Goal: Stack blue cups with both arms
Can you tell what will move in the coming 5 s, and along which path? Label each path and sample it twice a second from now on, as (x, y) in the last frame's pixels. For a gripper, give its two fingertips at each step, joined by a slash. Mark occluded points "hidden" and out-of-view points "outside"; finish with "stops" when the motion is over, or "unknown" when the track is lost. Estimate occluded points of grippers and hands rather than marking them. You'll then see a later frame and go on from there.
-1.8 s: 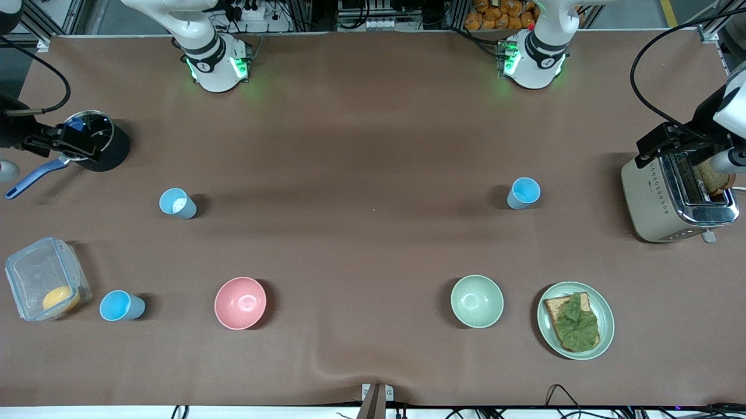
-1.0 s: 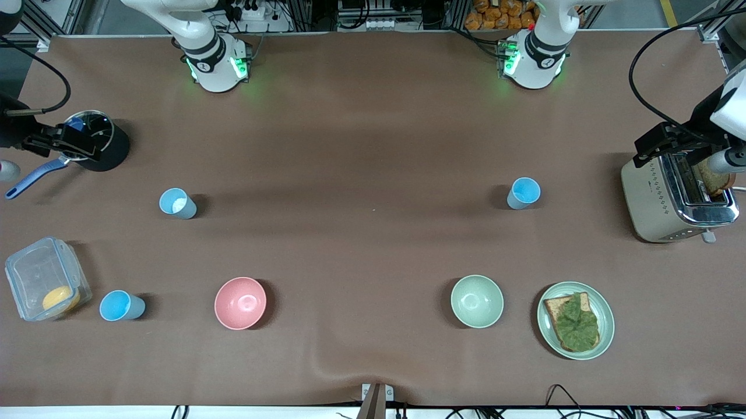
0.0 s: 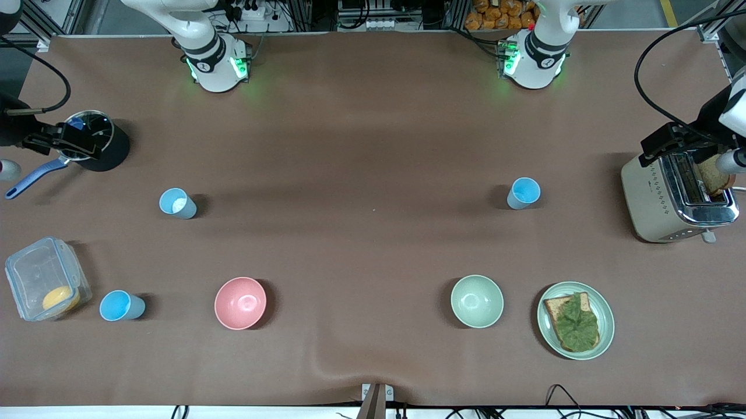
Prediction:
pale blue cup: (177, 204) (177, 204) (177, 204) (177, 204) (177, 204) (177, 204) (177, 204) (177, 204) (178, 203) (186, 202) (234, 200)
robot's right gripper: (52, 150)/(98, 154) (49, 151)/(96, 155) (48, 151)/(95, 155) (48, 151)/(94, 155) (53, 153)/(99, 157) (81, 179)/(118, 182) (119, 200)/(152, 202) (136, 200)/(166, 199) (150, 200)/(168, 200) (161, 198)/(161, 198) (217, 195)/(218, 195)

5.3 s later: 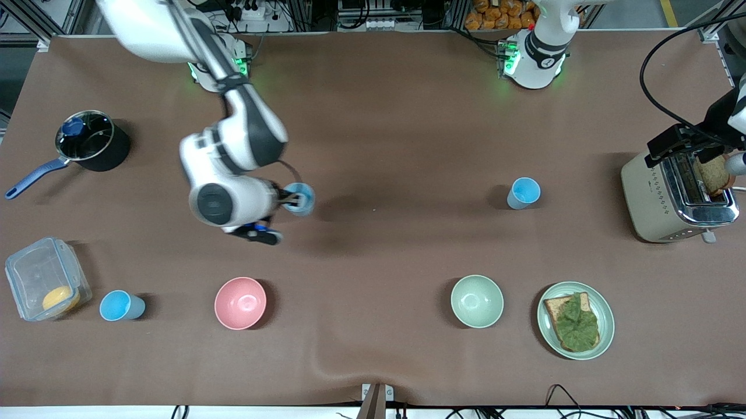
pale blue cup: (298, 199) (336, 197) (373, 196) (410, 194) stops
bright blue cup: (523, 193) (523, 193) (523, 193) (523, 193) (523, 193) (523, 193) (523, 193) (523, 193) (523, 194) (520, 198) (492, 196)
robot's left gripper: (650, 164)/(698, 159) (645, 163)/(694, 159) (644, 167)/(693, 163) (600, 197)/(645, 196) (555, 206)/(594, 208) (508, 210)/(541, 212) (495, 200)/(526, 201) (497, 195)/(527, 195) (502, 196)/(520, 196) (513, 199)/(514, 199) (485, 195)/(487, 195)
robot's right gripper: (285, 193)/(286, 193) (358, 201)/(359, 201) (399, 188)/(399, 188) (397, 187)/(410, 191) (309, 195)/(342, 206) (214, 204)/(250, 212) (158, 196)/(197, 201) (76, 167)/(120, 171) (61, 149)/(105, 153) stops

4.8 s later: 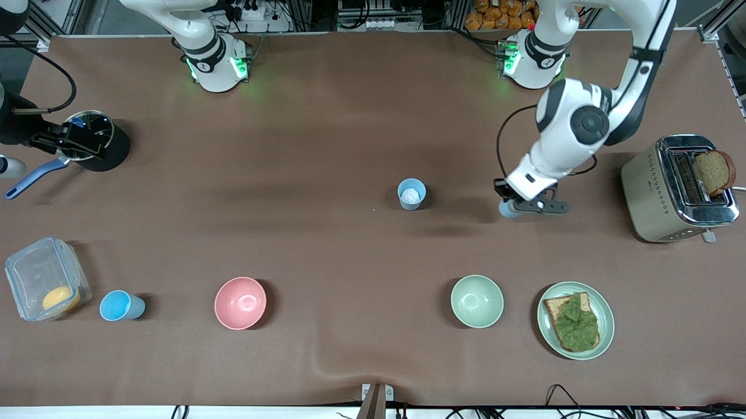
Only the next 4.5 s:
bright blue cup: (515, 201) (456, 188) (409, 182) (412, 185) stops
robot's left gripper: (506, 200)/(507, 200) (443, 181)/(444, 181) (397, 173)/(398, 173) (399, 180)/(400, 180) (402, 184)/(403, 184) (397, 183)/(408, 185) (416, 201)/(451, 203) (570, 193)/(606, 183) (641, 142)/(683, 135) (640, 139)/(686, 133)

